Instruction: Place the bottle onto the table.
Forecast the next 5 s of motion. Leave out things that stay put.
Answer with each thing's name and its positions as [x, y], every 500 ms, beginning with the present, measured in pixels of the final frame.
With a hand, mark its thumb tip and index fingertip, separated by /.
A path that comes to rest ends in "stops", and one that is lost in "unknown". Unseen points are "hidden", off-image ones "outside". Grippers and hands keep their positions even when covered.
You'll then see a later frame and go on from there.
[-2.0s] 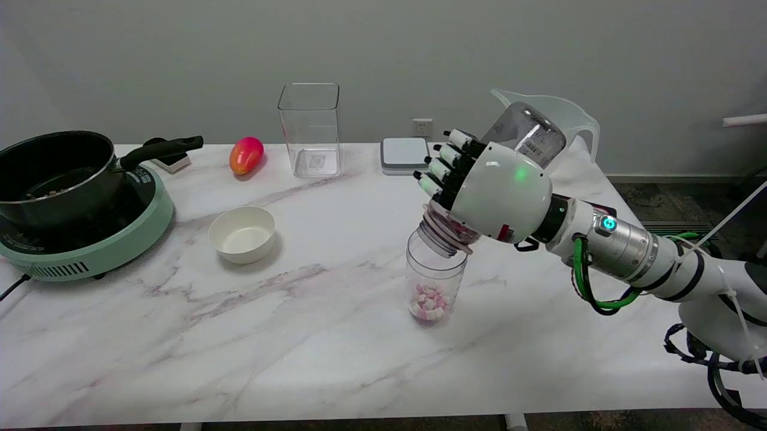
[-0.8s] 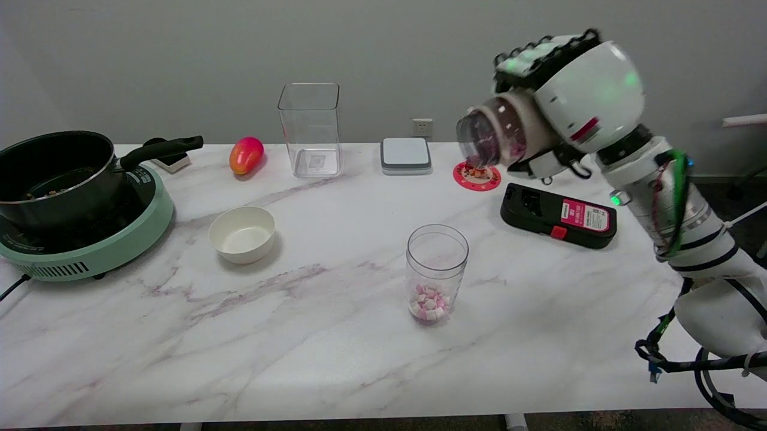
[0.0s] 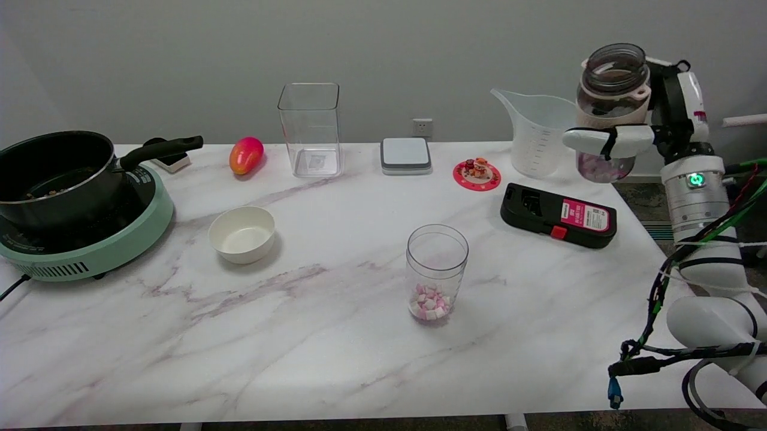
clear bottle with beige sleeve: [611, 115] [602, 127] [561, 123] [510, 142] [468, 160] [441, 171] [432, 178] [428, 185] [429, 189] [431, 192] [437, 195]
five-fingered robot hand: [563, 139]/[591, 77] [578, 133]/[604, 92] [544, 131]/[563, 92] [489, 154]/[510, 114] [444, 174]/[466, 133] [416, 186]/[440, 142] [406, 193]/[430, 150] [402, 198]/[427, 157] [401, 200]/[427, 160] [404, 203]/[429, 161] [413, 208]/[432, 160]

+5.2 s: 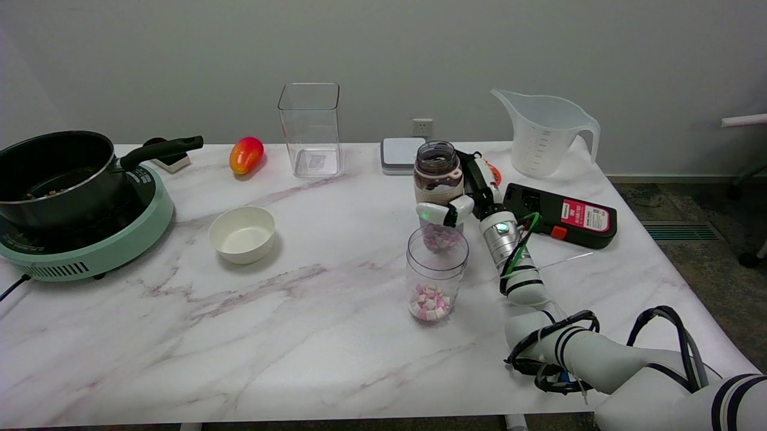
clear bottle with beige sleeve: [440, 196] [448, 198] [453, 194] [456, 190] [455, 187] [450, 188] [446, 190] [447, 192] [454, 193] [463, 197] [468, 199]
five-fingered robot hand: [417, 210]/[434, 159] [434, 223]/[431, 146] [433, 210]/[438, 148] [438, 198]/[446, 154] [440, 193]/[449, 156] [438, 193]/[445, 158] [435, 195]/[442, 160] [433, 203]/[442, 159] [440, 201]/[450, 162] [450, 199]/[461, 166] [455, 197]/[467, 169]

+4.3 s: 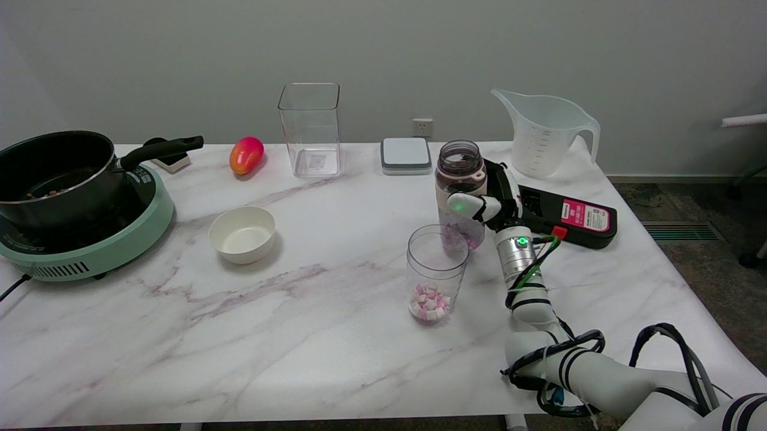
clear bottle with beige sleeve: [461, 196] [466, 198] [470, 200] [473, 203] [474, 205] [477, 206] [482, 207] [489, 207] [494, 207] stops
five-fingered robot hand: [448, 200]/[459, 165] [453, 198]/[465, 168] [457, 196]/[471, 170] [459, 196]/[474, 172] [461, 199]/[477, 174] [464, 203]/[481, 174] [468, 207]/[488, 174] [475, 210]/[497, 171] [480, 211]/[496, 163] [483, 212]/[488, 153] [486, 213]/[490, 153]

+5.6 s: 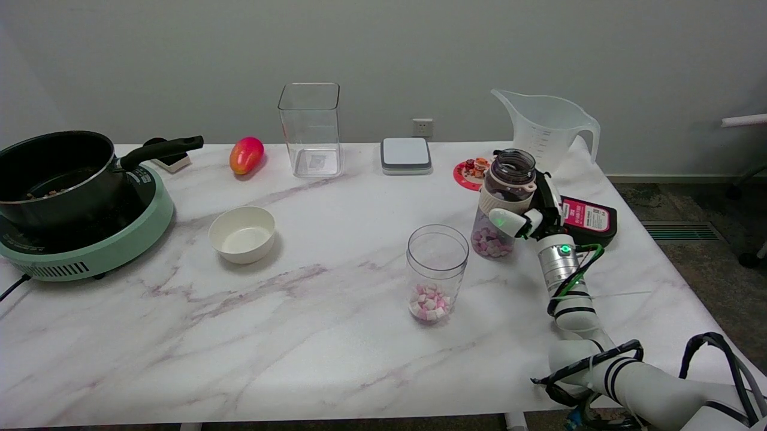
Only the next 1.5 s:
five-fingered robot hand: [490, 214]/[494, 153] [503, 220]/[512, 148] [527, 227]/[541, 142] [575, 217]/[602, 144]

